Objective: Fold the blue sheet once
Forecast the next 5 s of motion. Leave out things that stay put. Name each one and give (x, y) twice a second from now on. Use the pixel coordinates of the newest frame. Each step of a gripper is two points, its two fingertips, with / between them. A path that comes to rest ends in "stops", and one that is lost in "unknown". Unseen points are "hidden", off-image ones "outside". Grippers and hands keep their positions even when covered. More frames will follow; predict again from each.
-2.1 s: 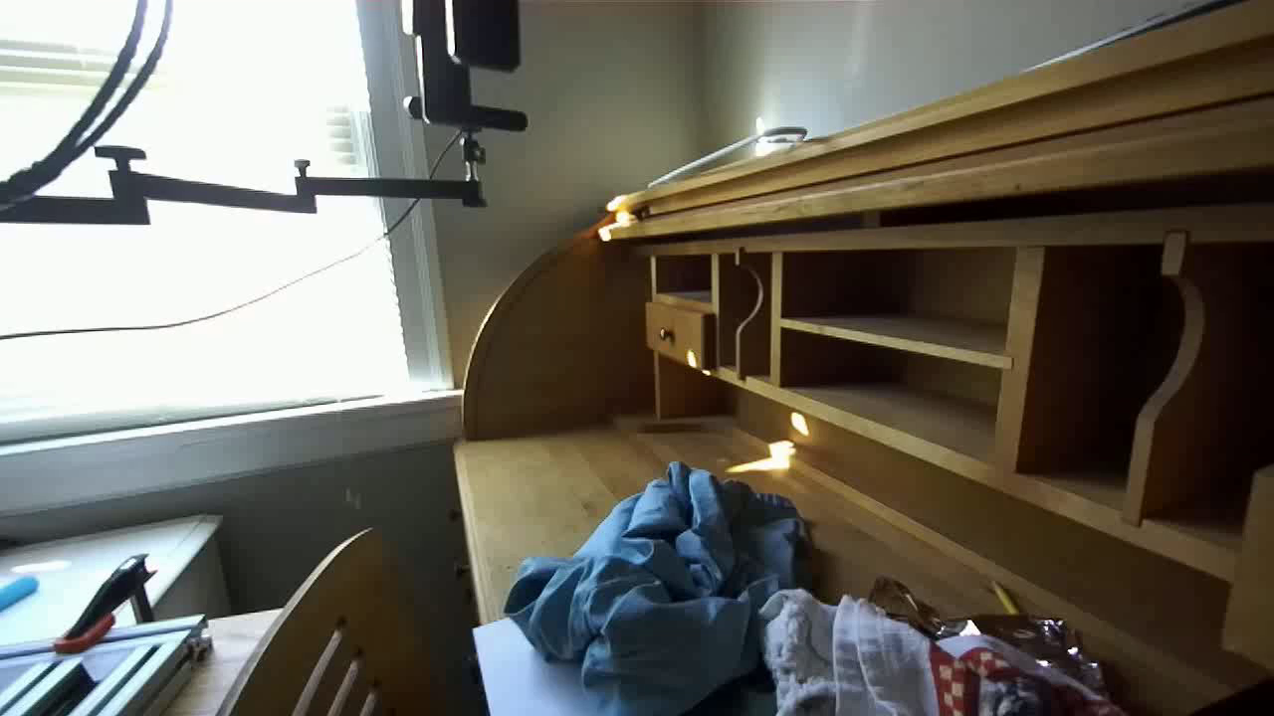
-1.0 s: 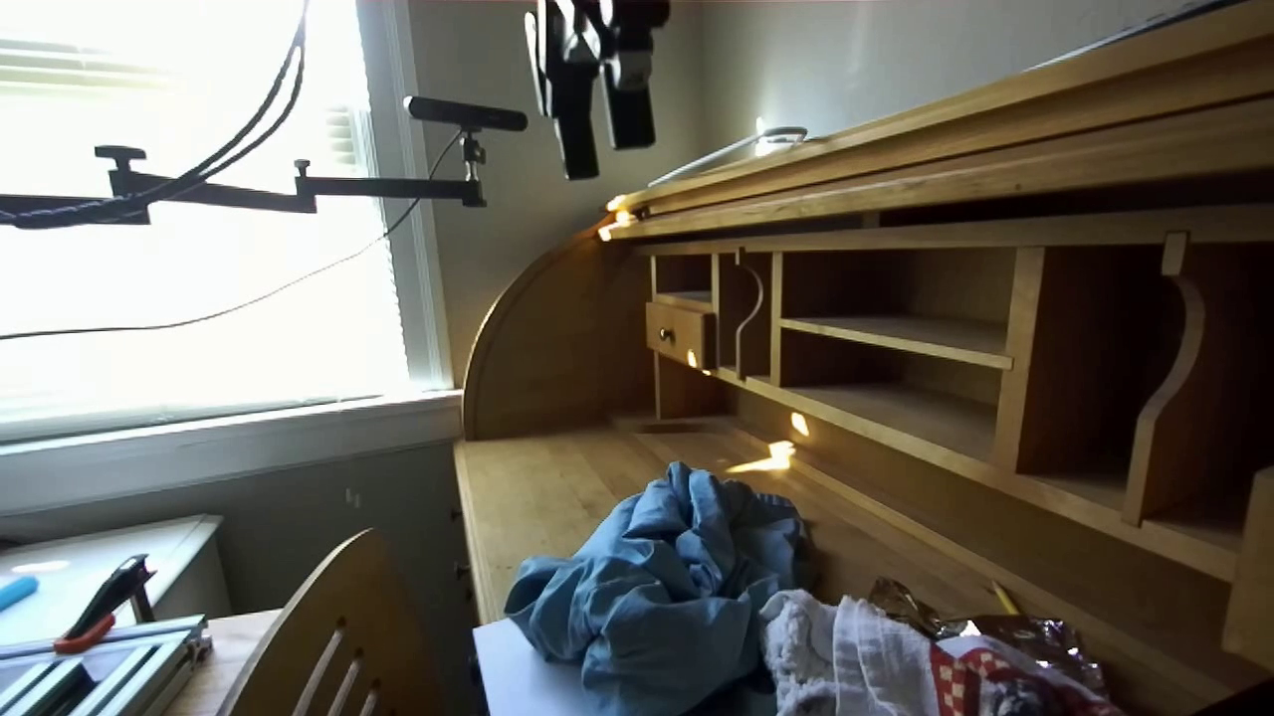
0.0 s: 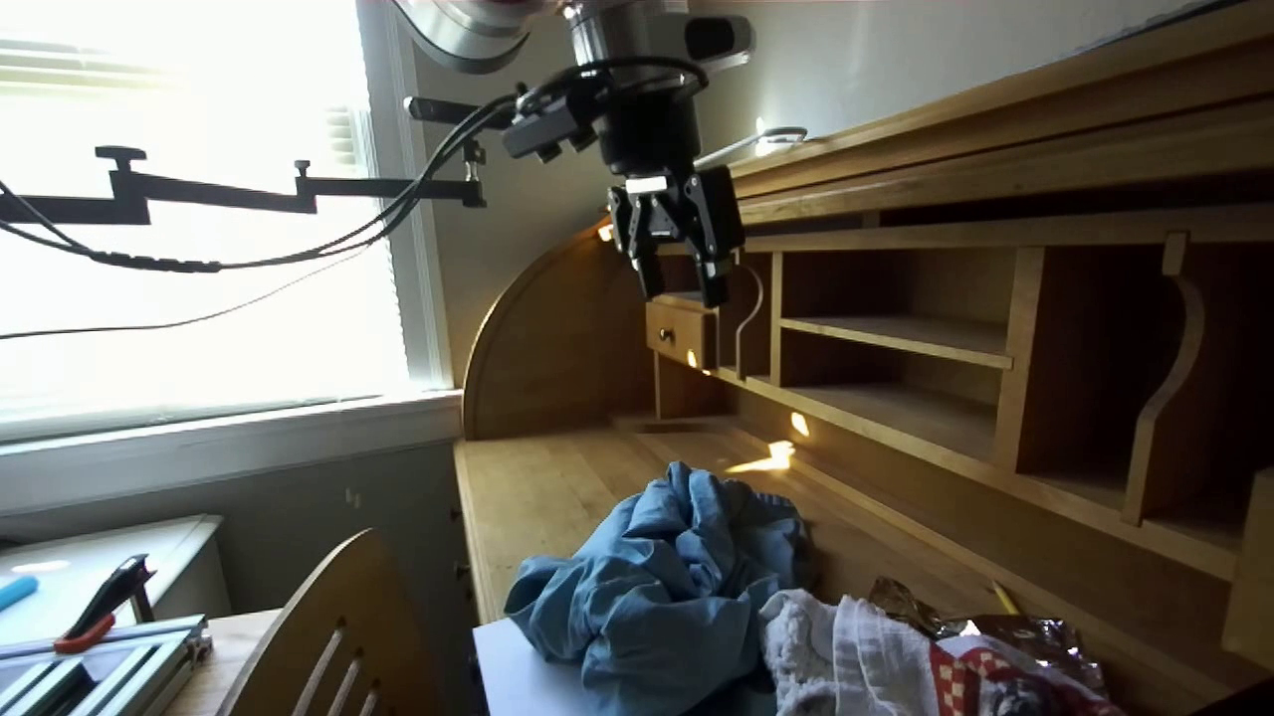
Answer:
gripper: (718, 304)/(661, 296) (732, 347)/(674, 341) (731, 381)/(677, 371) (708, 403)/(657, 391) (679, 443)/(635, 431) (706, 455)/(660, 451) (730, 470)/(682, 461) (759, 500)/(705, 483) (754, 525)/(707, 506) (733, 531)/(715, 523) (723, 483)/(720, 482)

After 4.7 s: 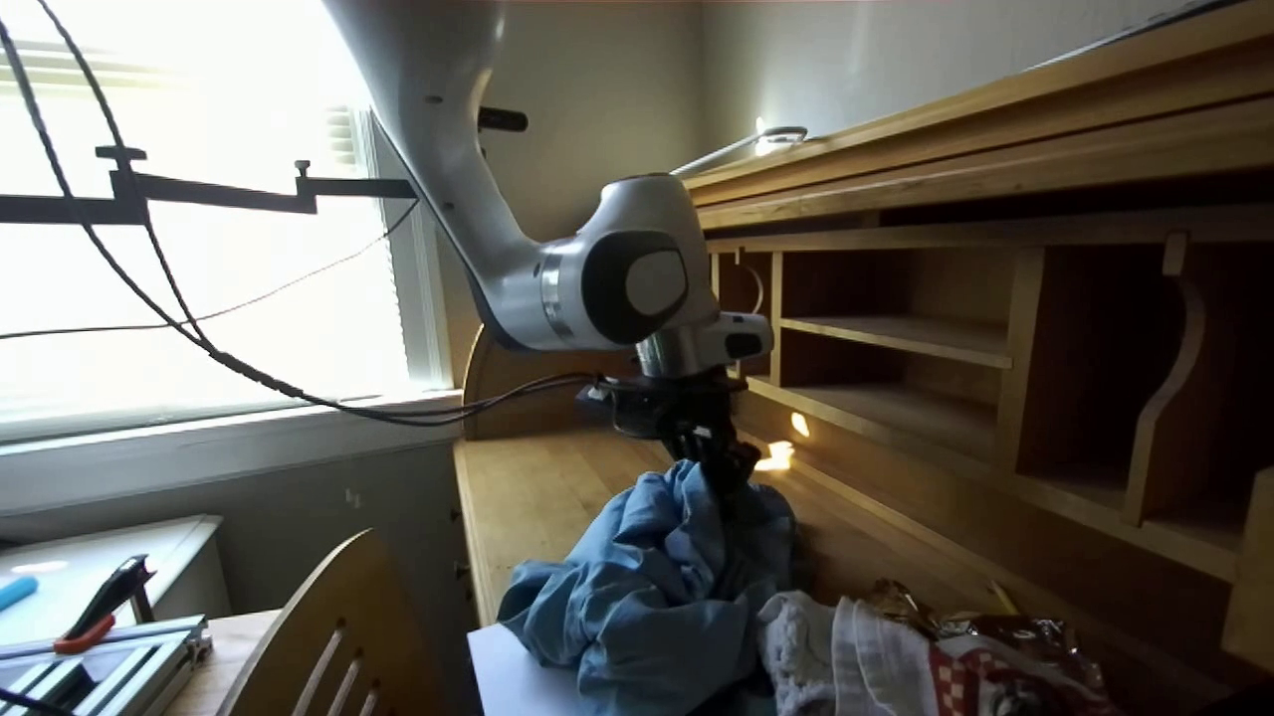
blue sheet: (657, 589) (642, 564) (636, 560) (628, 560) (605, 572) (583, 586) (586, 601) (589, 607) (609, 587) (619, 581) (630, 574)
white paper: (603, 676) (601, 676) (609, 673) (617, 669) (629, 663) (635, 662) (635, 664) (637, 664) (661, 654) (667, 652) (673, 650)
gripper: (725, 516)/(721, 514) (704, 465)/(701, 464) (681, 431)/(679, 431) (694, 458)/(695, 457) (606, 484)/(609, 484) (550, 506)/(554, 506) (594, 573)/(598, 572) (595, 621)/(599, 620) (601, 608)/(627, 602) (641, 532)/(680, 511) (644, 458)/(665, 434)

